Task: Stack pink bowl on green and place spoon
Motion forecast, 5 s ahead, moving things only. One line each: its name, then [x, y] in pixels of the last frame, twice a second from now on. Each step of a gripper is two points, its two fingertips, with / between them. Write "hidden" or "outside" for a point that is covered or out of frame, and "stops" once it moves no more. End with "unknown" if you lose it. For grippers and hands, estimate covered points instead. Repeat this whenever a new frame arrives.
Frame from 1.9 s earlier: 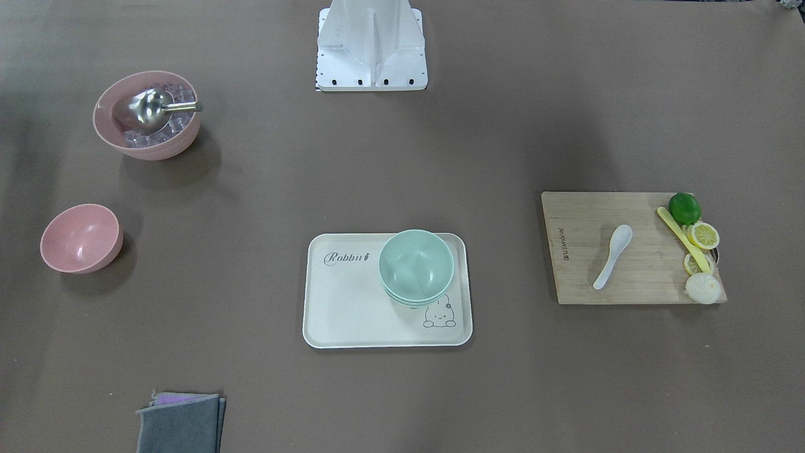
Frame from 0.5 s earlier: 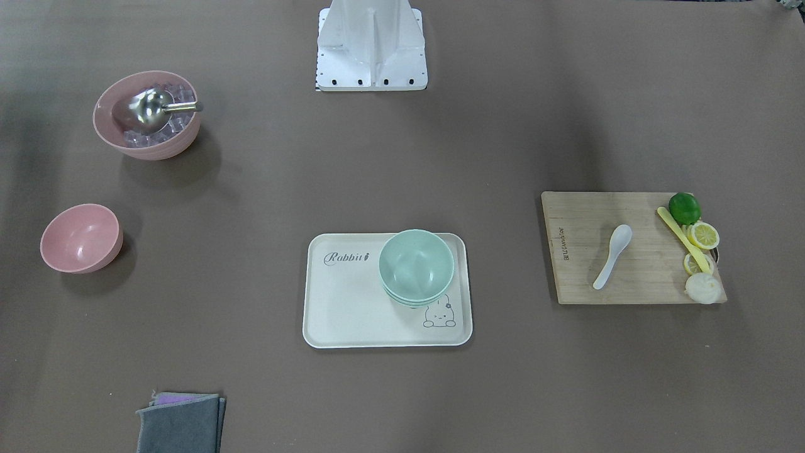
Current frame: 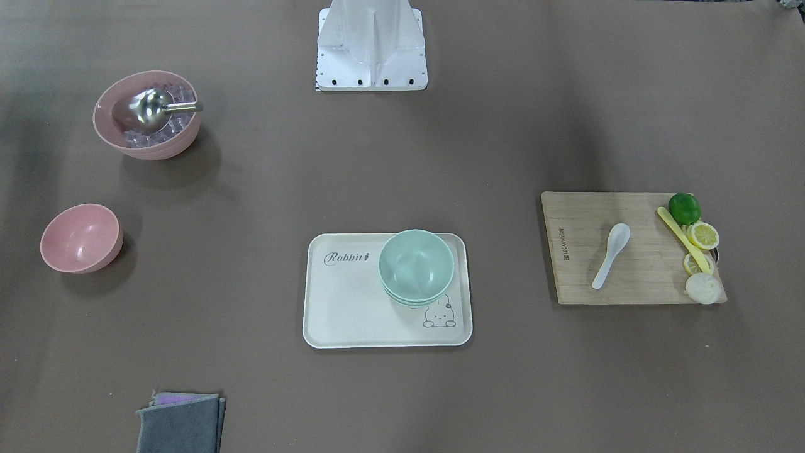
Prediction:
small pink bowl: [82, 239] [82, 239] [82, 239] [82, 239] [82, 239] [86, 240] [136, 255] [258, 230] [374, 207] [430, 216] [438, 220]
robot's left gripper: outside outside outside outside outside outside/[790, 203] [765, 239]/[719, 228] [685, 261]/[644, 247] [622, 263]/[593, 249] [613, 271]/[587, 256] [611, 271]/[597, 263]
robot's right gripper: outside outside outside [51, 240]/[3, 246] [65, 240]/[23, 245] [58, 244]/[49, 245] [107, 259]/[105, 259] [216, 234]/[214, 234] [337, 206]/[335, 206] [393, 214]/[391, 214] [403, 216]/[401, 216]

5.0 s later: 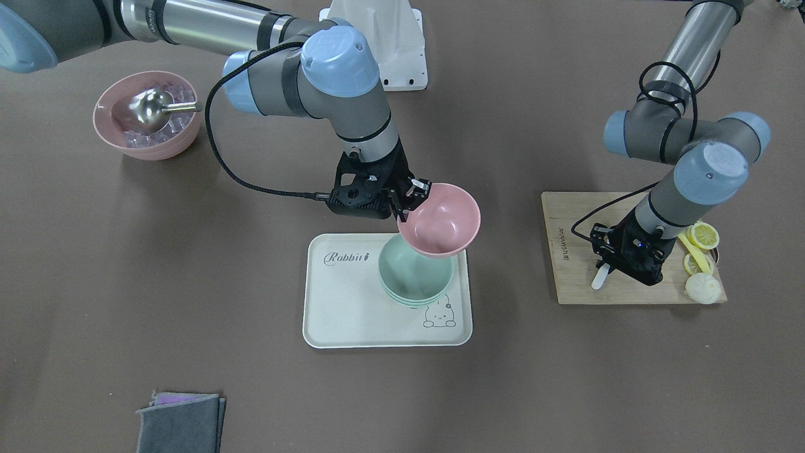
small pink bowl: [439, 220] [431, 233] [424, 246] [416, 259] stops
white spoon: [614, 253] [581, 254] [548, 255] [514, 255] [467, 266] [419, 277] stops
robot's left gripper: [609, 270]/[598, 264] [605, 269]/[598, 265] [585, 273]/[577, 270] [515, 275]/[506, 273] [436, 277]/[427, 275] [415, 275]/[404, 273] [504, 282]/[460, 275] [679, 273]/[629, 259] [789, 230]/[739, 223] outside/[785, 191] outside/[795, 185]
robot's right gripper: [402, 218]/[400, 217] [389, 246]/[387, 246] [395, 250]/[374, 247] [323, 238]/[277, 236] [219, 244]/[172, 247] [192, 248]/[144, 251] [141, 256]/[90, 262] [4, 276]/outside outside outside outside

